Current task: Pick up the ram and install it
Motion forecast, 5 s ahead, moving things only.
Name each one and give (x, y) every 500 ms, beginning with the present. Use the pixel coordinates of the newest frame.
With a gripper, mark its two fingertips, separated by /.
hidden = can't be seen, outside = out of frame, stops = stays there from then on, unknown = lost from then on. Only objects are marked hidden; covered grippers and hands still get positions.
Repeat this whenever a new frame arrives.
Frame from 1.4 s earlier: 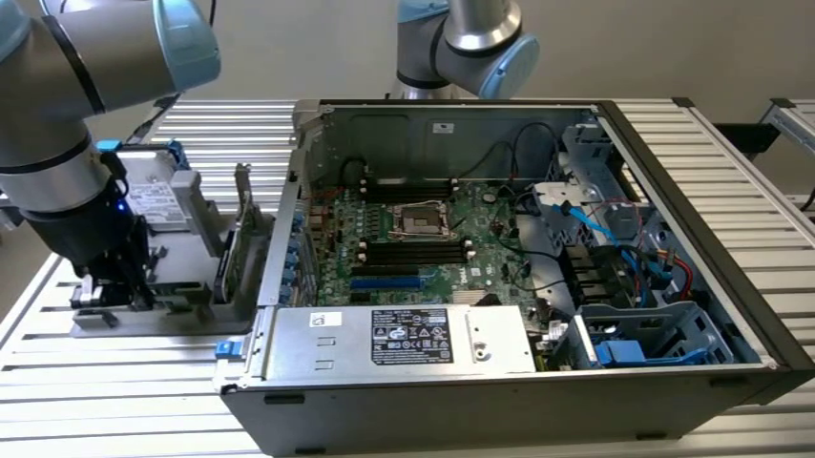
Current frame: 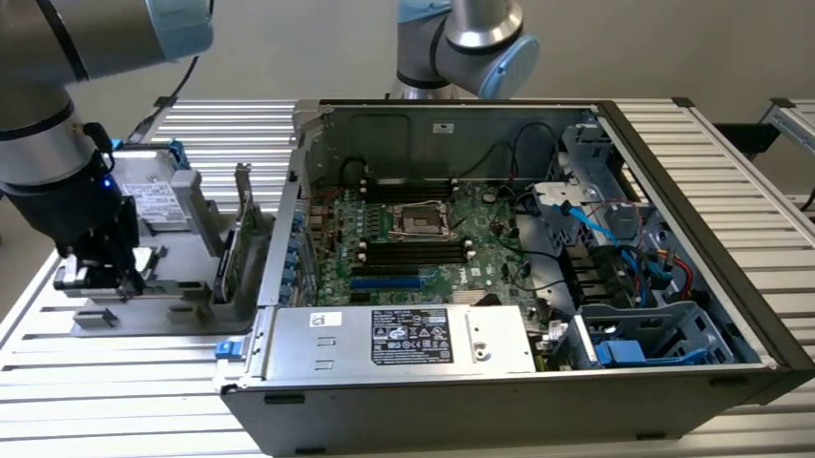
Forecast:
green RAM stick: (130, 290) (122, 279) (115, 269) (112, 257) (114, 245) (115, 231) (125, 219) (142, 211) (165, 209) (189, 207) (213, 204)
gripper: (132, 288)/(131, 291) (123, 277)/(122, 280) (122, 268)/(121, 270) (128, 257)/(126, 259) (129, 244)/(128, 246) (131, 229)/(130, 232) (140, 216)/(138, 219) (159, 210)/(158, 213) (182, 209)/(181, 212) (206, 208)/(206, 211) (231, 205)/(230, 208)

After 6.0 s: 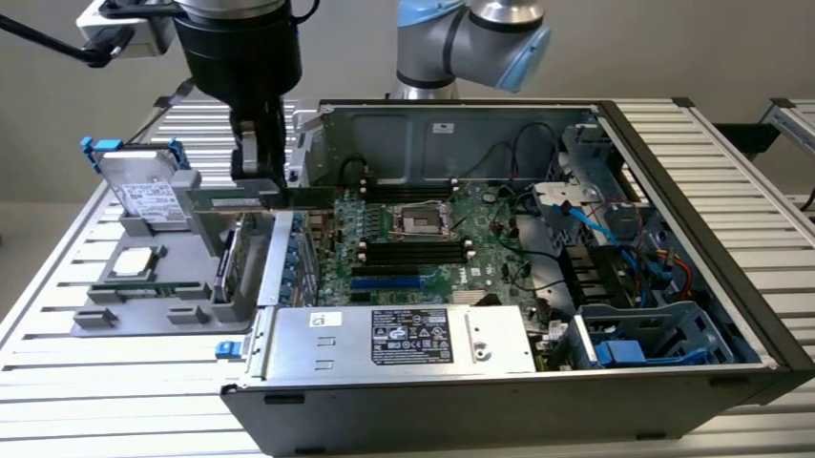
green RAM stick: (261, 198) (285, 195) (309, 191) (334, 188) (356, 189) (378, 190) (401, 195) (425, 201) (441, 204) stops
gripper: (279, 198)/(278, 201) (303, 195)/(303, 198) (327, 191)/(327, 194) (350, 188)/(351, 190) (374, 186)/(374, 189) (397, 191)/(398, 193) (420, 197)/(421, 200) (442, 202)/(442, 205) stops

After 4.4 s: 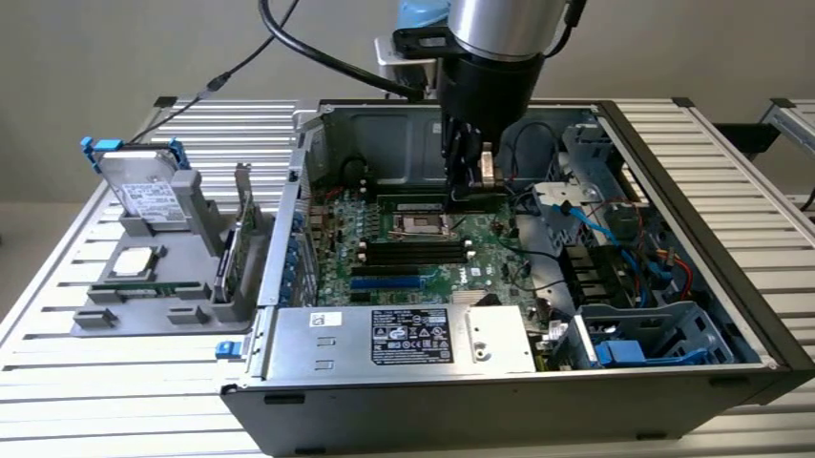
green RAM stick: (441, 204) (438, 203) (435, 201) (430, 199) (425, 197) (420, 195) stops
gripper: (452, 204)/(453, 206) (449, 204)/(450, 206) (446, 202)/(446, 204) (443, 199)/(443, 202) (437, 198)/(438, 201) (426, 198)/(427, 201) stops

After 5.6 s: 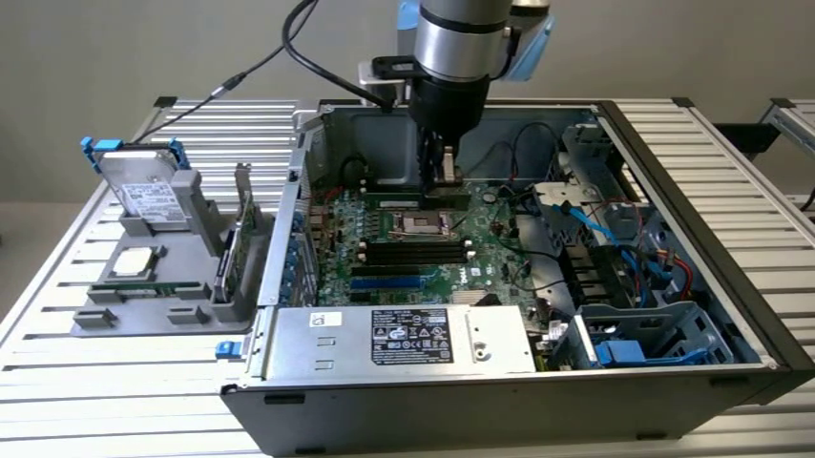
green RAM stick: (416, 202) (416, 207) (416, 211) (416, 216) (416, 220) (416, 225) (415, 230) (415, 235) stops
gripper: (427, 203)/(427, 205) (428, 206)/(428, 208) (427, 211)/(427, 213) (427, 215)/(427, 218) (426, 221)/(427, 223) (425, 225)/(426, 227) (425, 230)/(426, 232) (425, 235)/(426, 237) (425, 238)/(426, 240) stops

